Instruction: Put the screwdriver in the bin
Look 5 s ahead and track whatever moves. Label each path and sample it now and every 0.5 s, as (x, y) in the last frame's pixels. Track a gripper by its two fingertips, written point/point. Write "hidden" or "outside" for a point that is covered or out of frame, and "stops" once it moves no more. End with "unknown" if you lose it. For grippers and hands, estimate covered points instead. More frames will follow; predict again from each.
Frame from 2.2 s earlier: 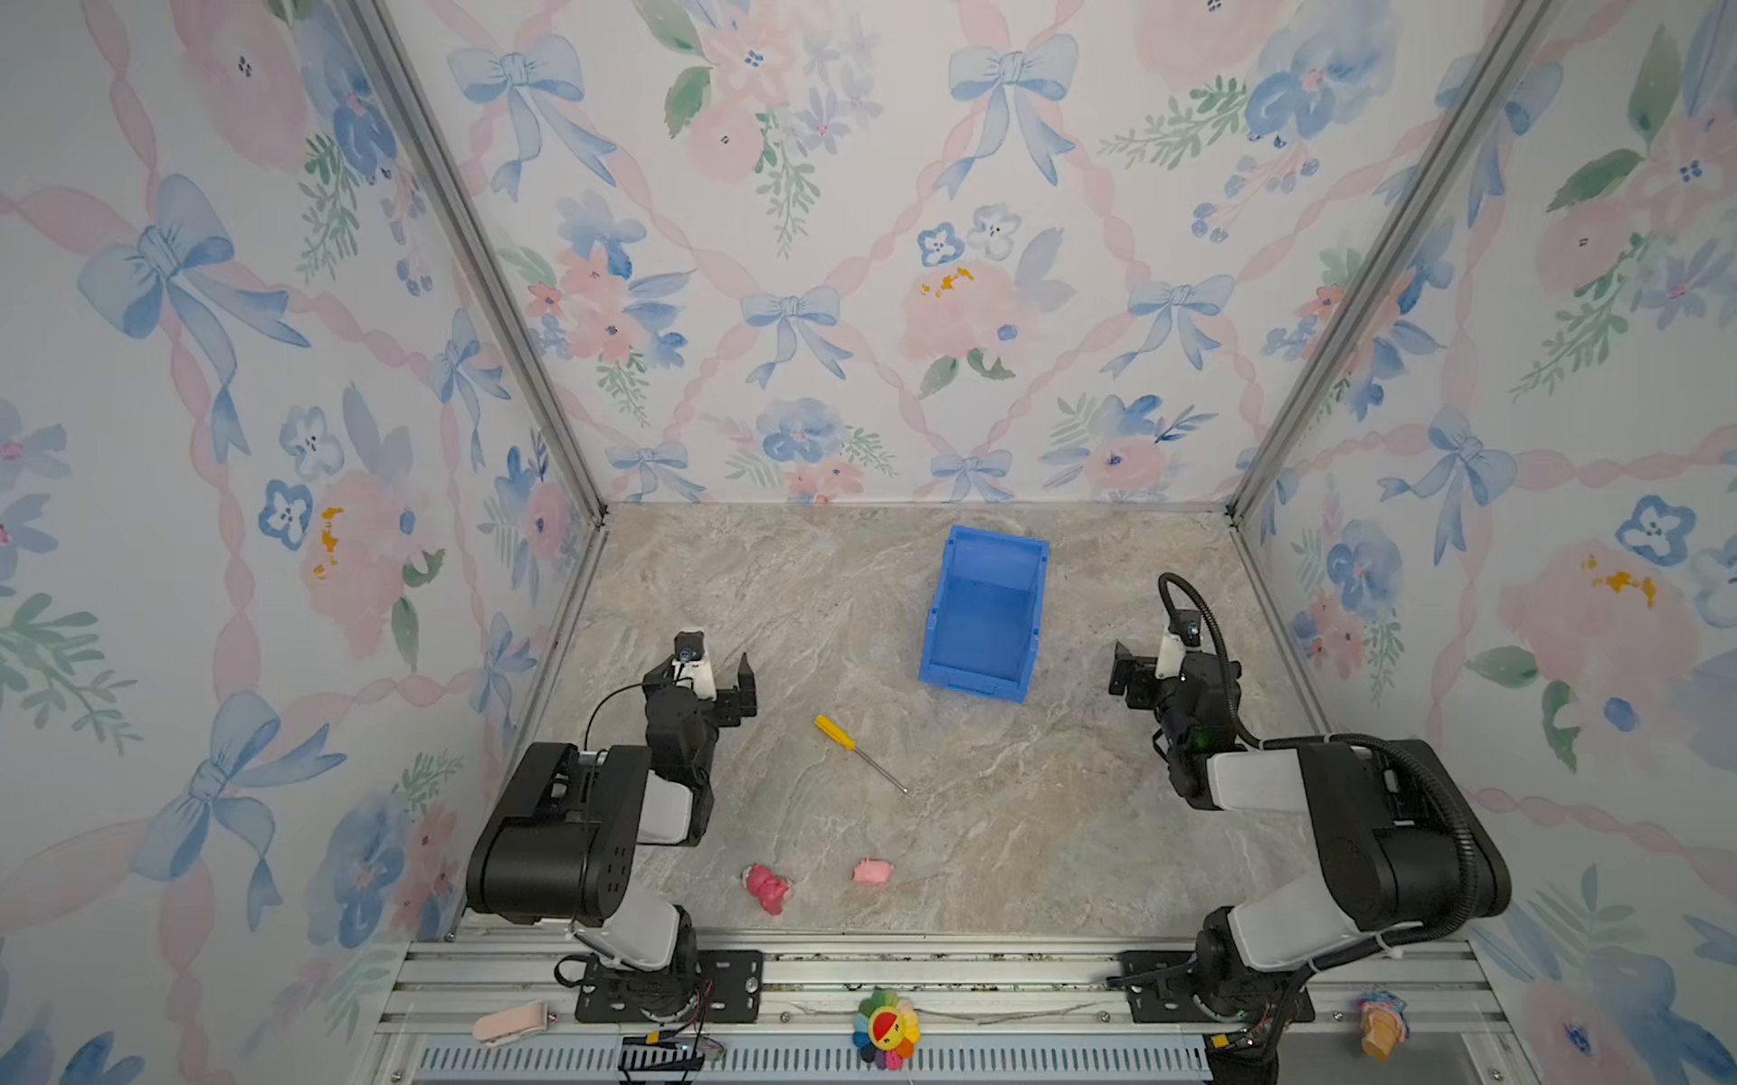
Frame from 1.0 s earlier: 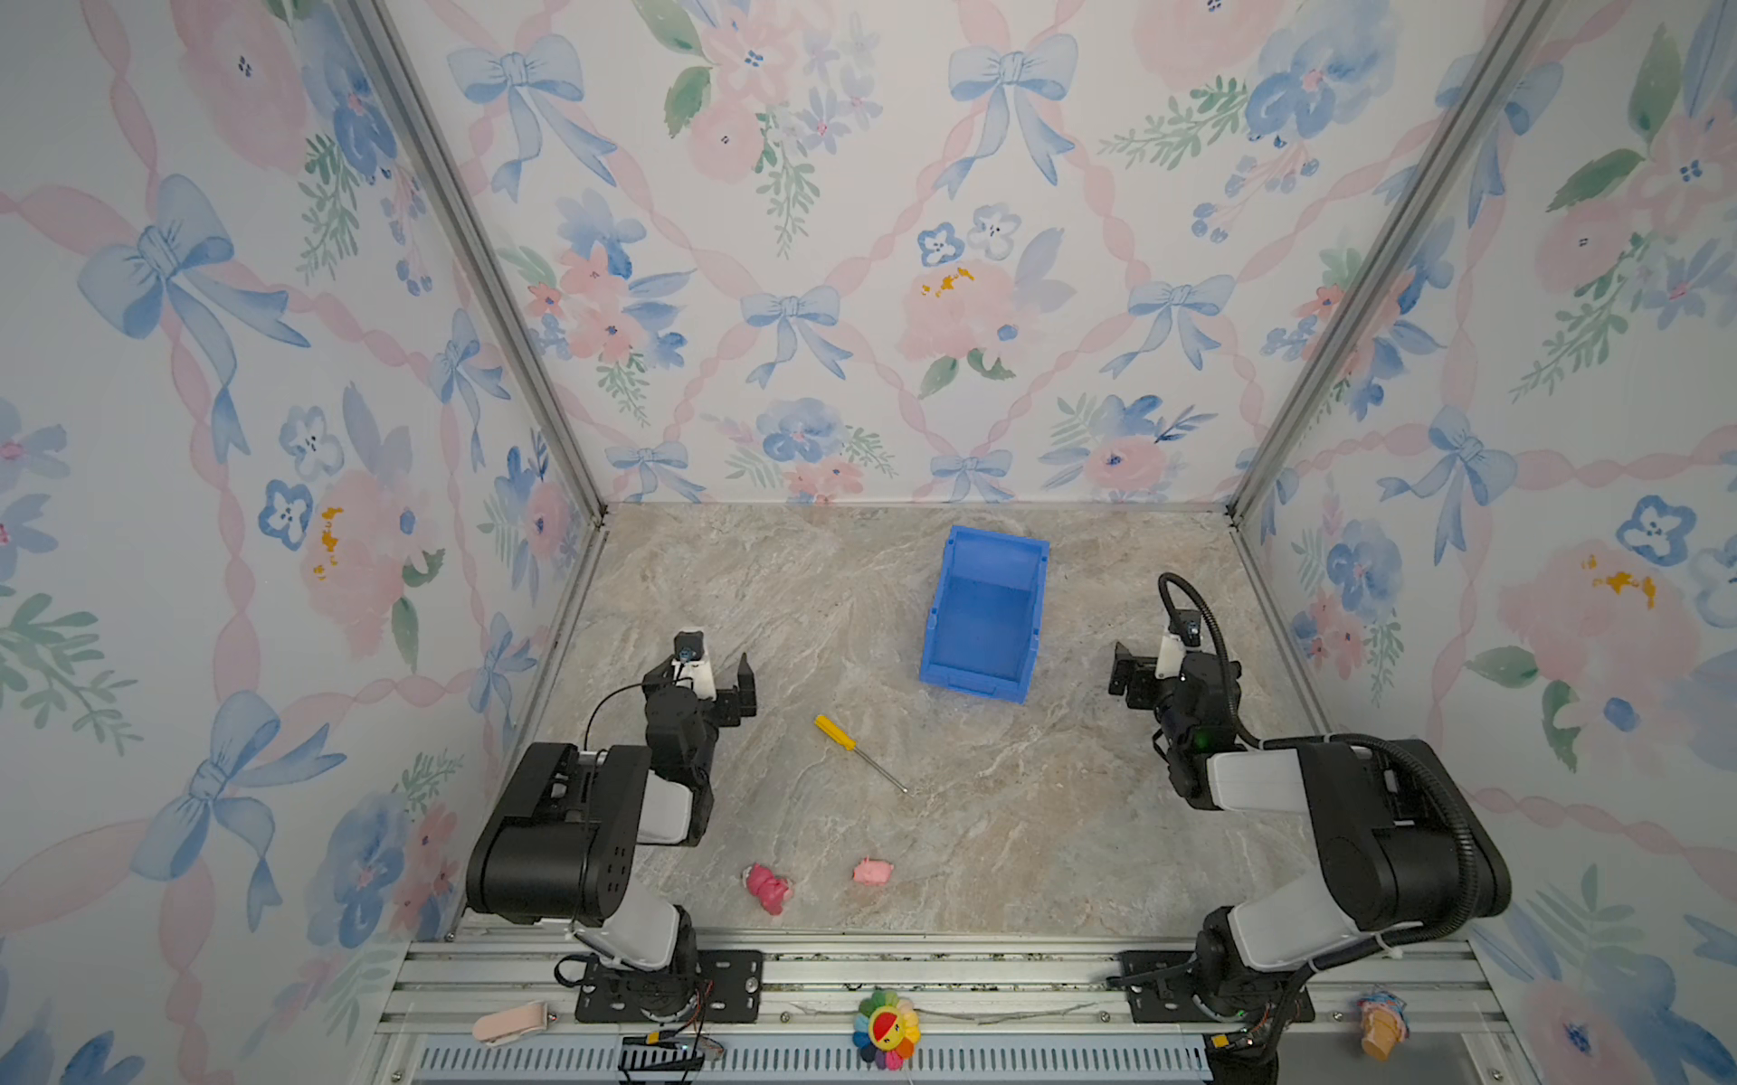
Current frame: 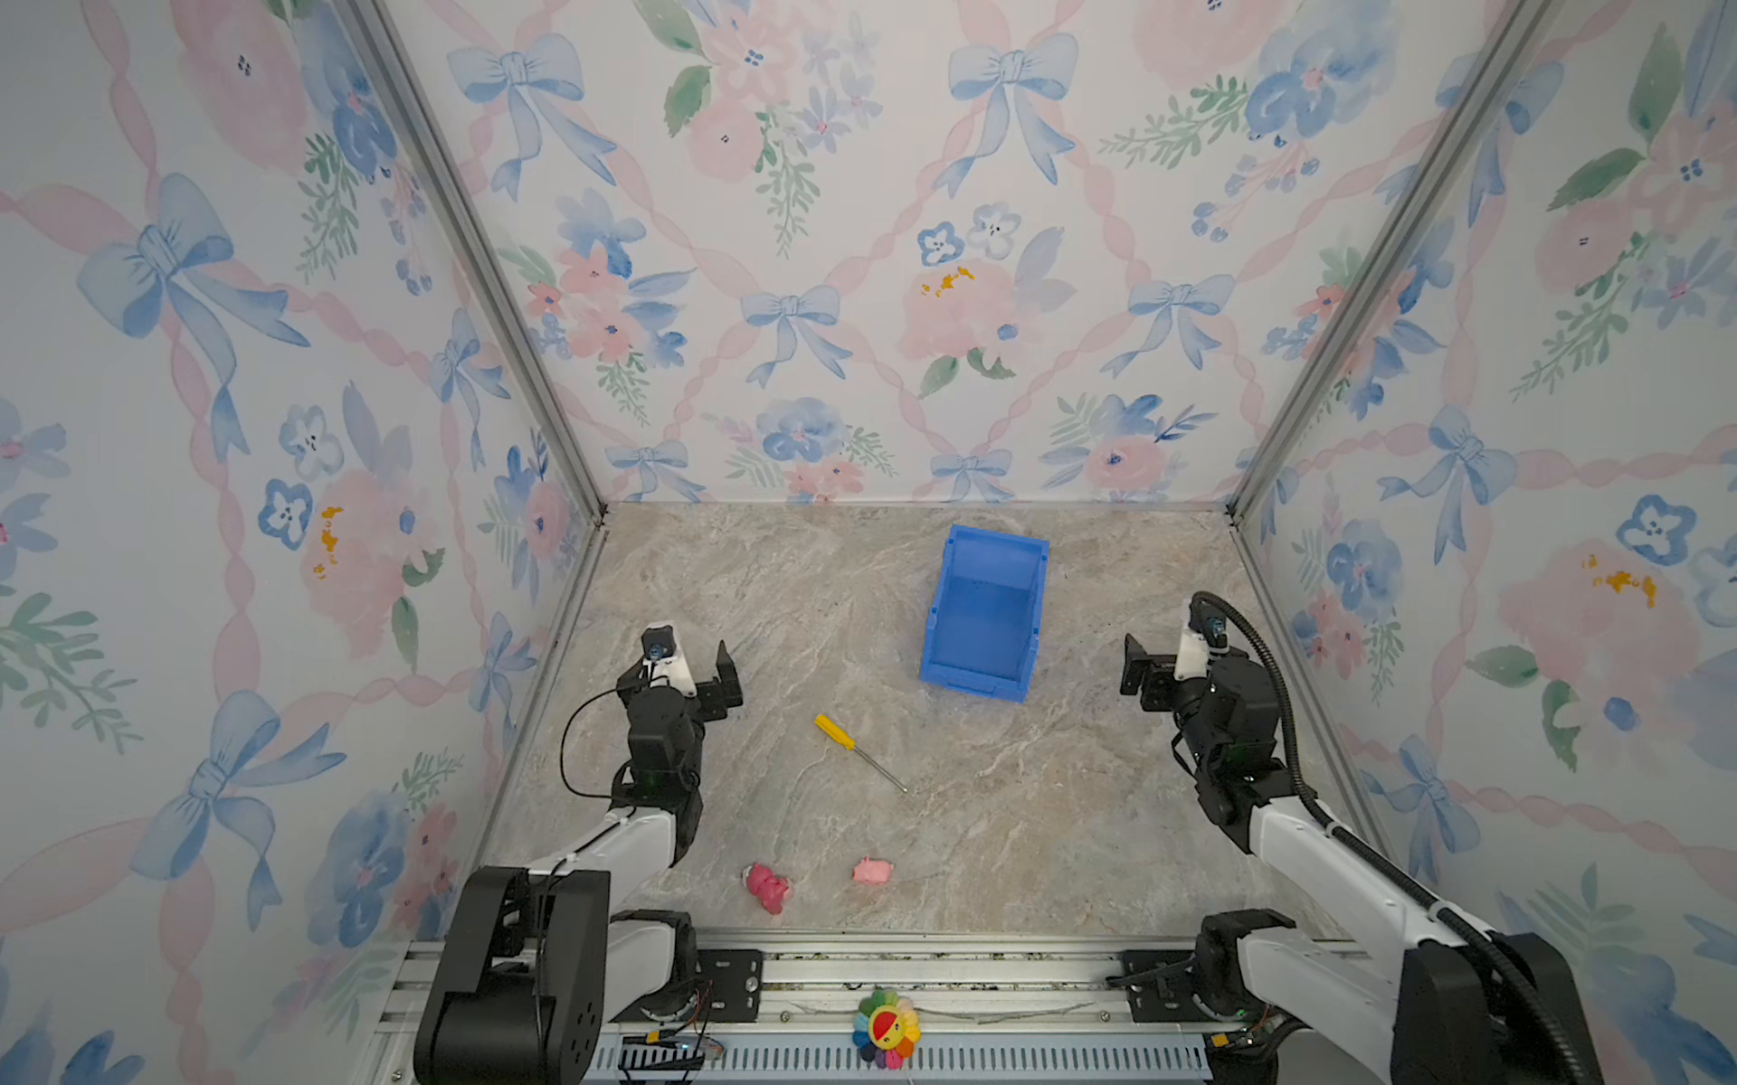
yellow-handled screwdriver: (855, 749) (855, 749) (855, 749) (855, 749) (855, 749) (855, 749) (855, 749) (853, 749) (860, 721) (890, 680) (931, 643)
left gripper: (649, 646)/(722, 640) (668, 636)/(734, 625) (751, 640)/(805, 646) (799, 666)/(844, 684) (824, 690)/(867, 698) (828, 716)/(871, 713) (830, 729)/(868, 720) (835, 731)/(859, 722) (847, 702)/(863, 695) (878, 660)/(894, 656) (920, 621)/(937, 619)
right gripper: (1126, 635)/(1200, 635) (1098, 621)/(1171, 618) (1079, 619)/(1150, 616) (1068, 638)/(1137, 631) (1060, 652)/(1128, 643) stops

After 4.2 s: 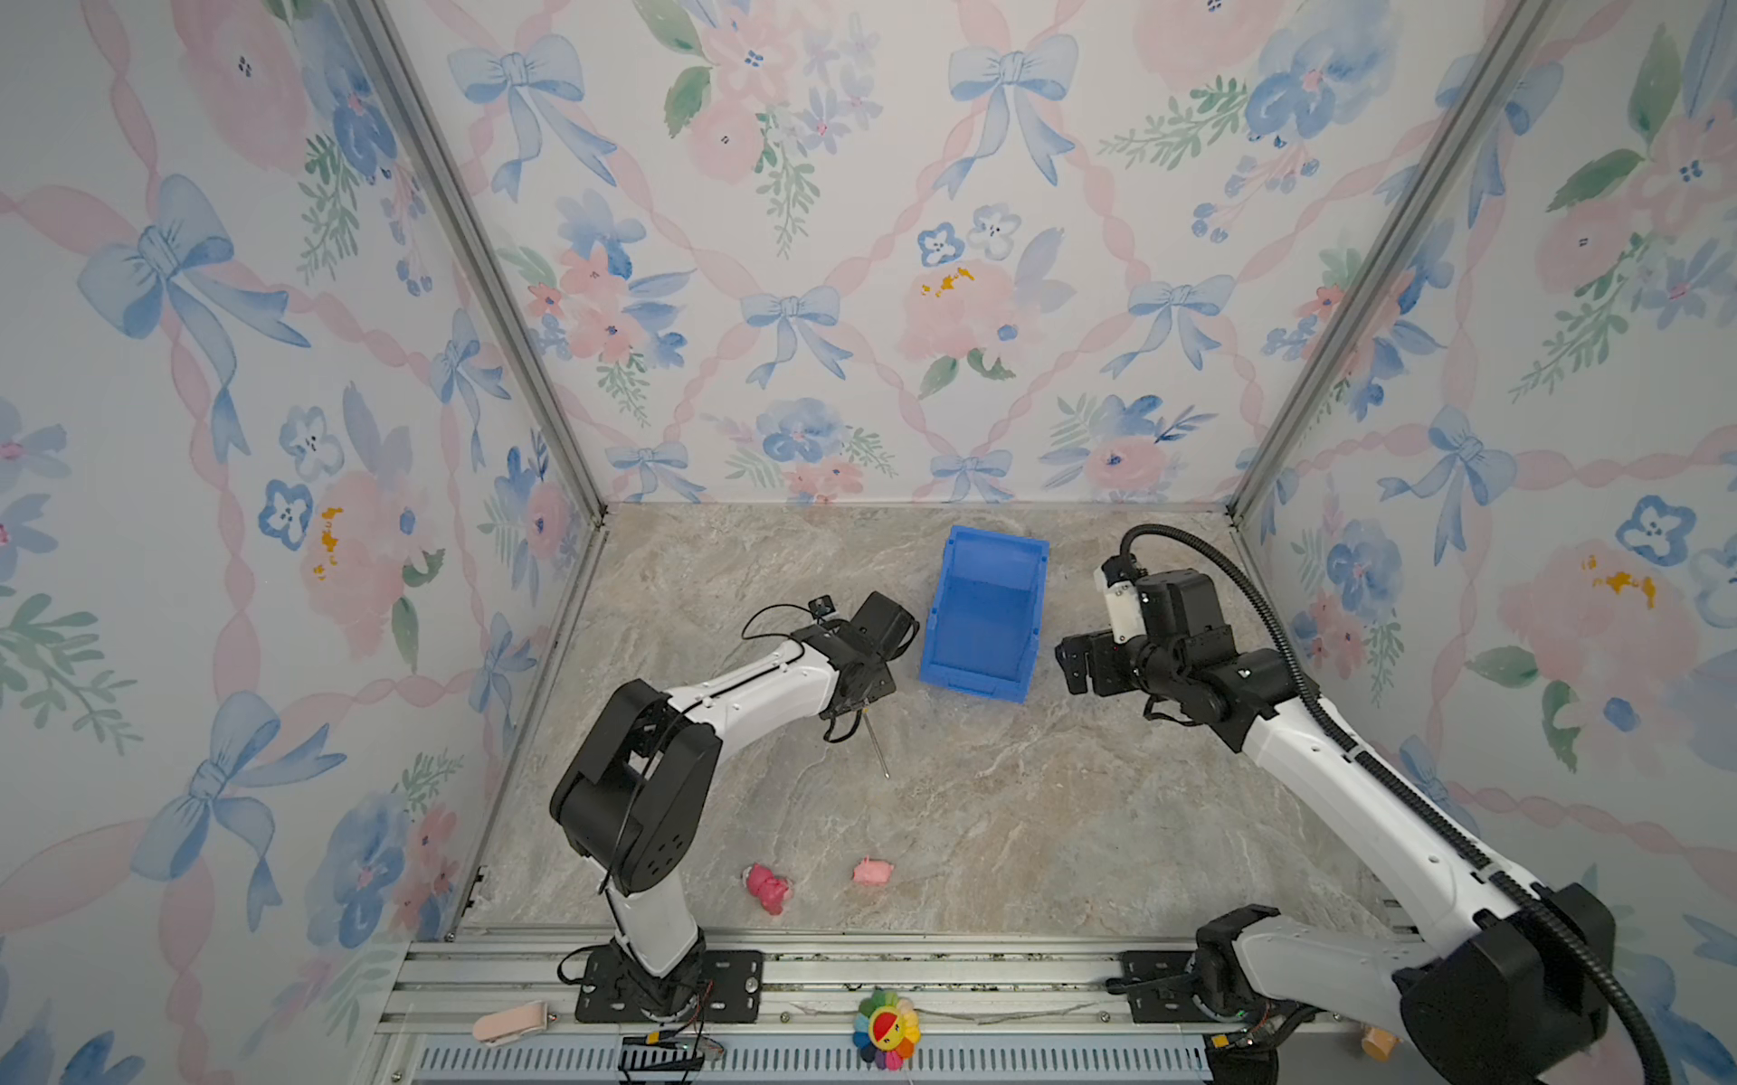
yellow-handled screwdriver: (866, 703) (906, 665) (947, 628) (988, 591) (984, 607) (982, 618) stops
left gripper: (852, 684)/(868, 678) (895, 645)/(911, 641) (937, 606)/(953, 604) (980, 567)/(996, 567) (978, 584)/(994, 586) (977, 597)/(993, 599) (977, 602)/(993, 605) (974, 605)/(997, 609) (961, 604)/(1007, 612) (947, 599)/(995, 606) (915, 618)/(969, 624)

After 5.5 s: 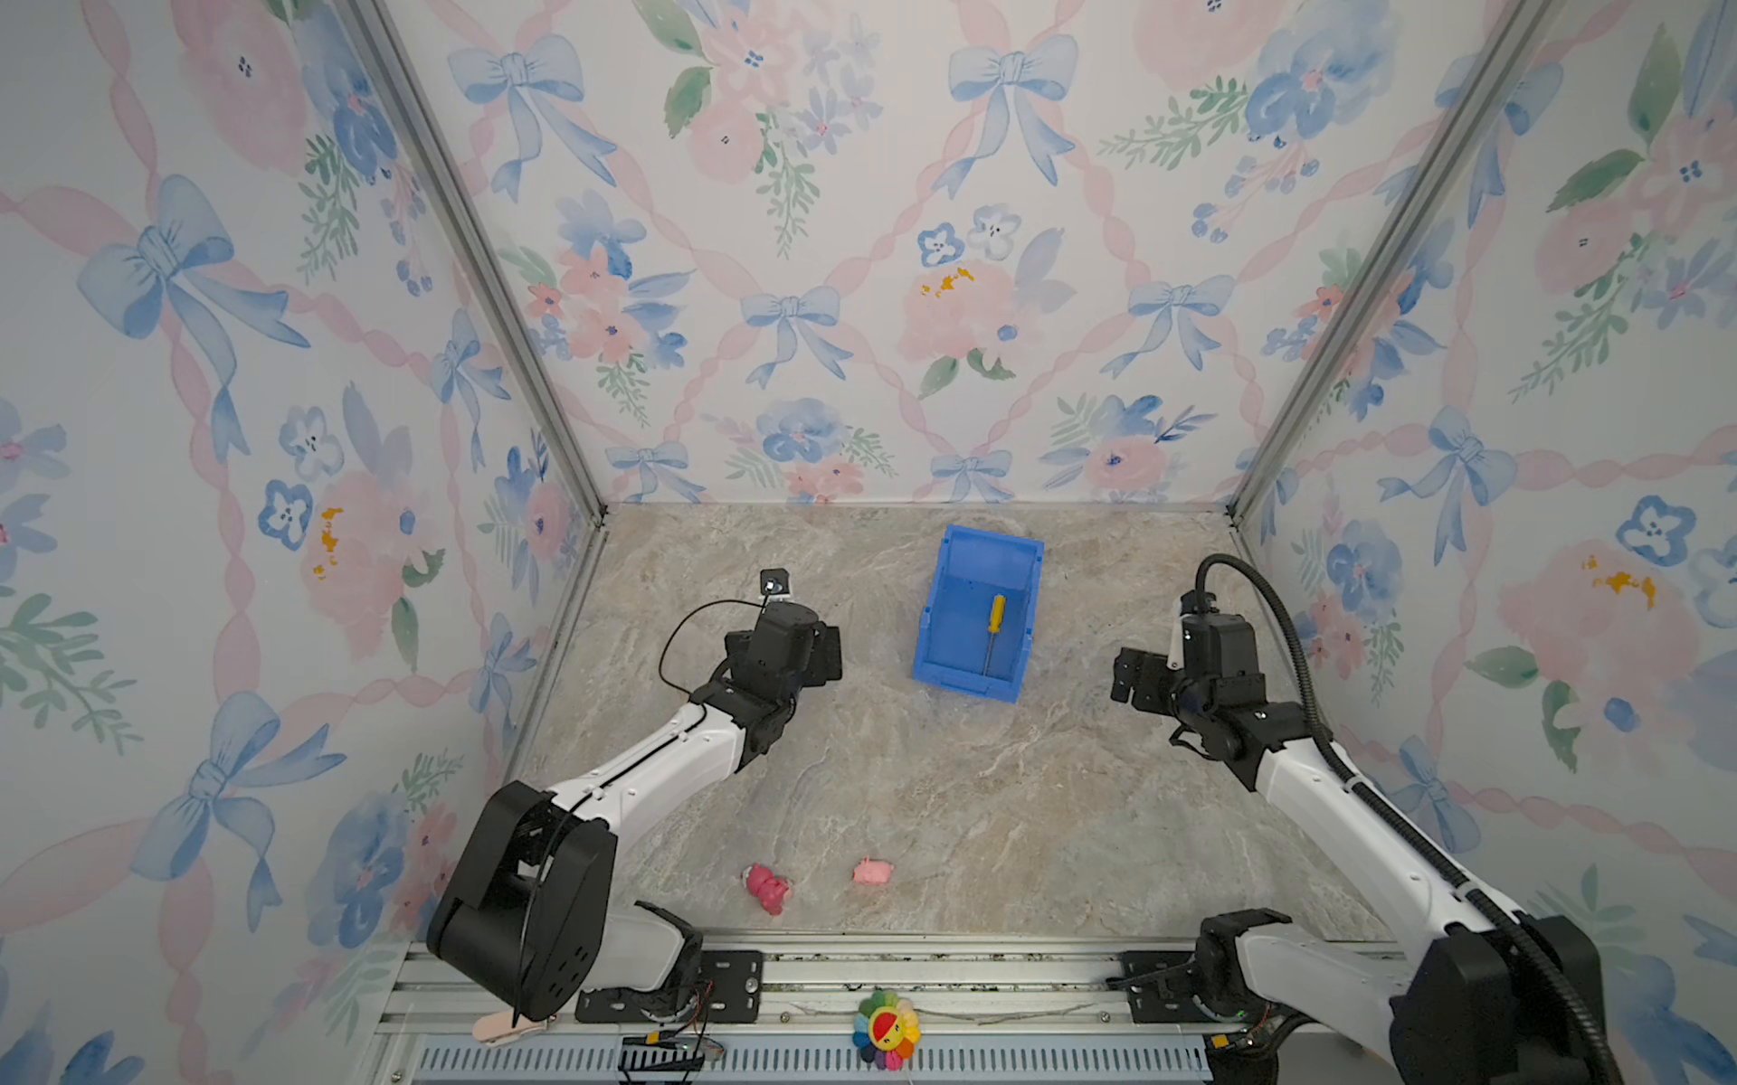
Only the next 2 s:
left gripper: (776, 646)/(839, 648) (711, 662)/(779, 665) (672, 662)/(742, 659) stops
right gripper: (1118, 654)/(1183, 662) (1145, 694)/(1213, 703) (1143, 673)/(1211, 679) (1130, 652)/(1201, 655) (1122, 645)/(1192, 646)

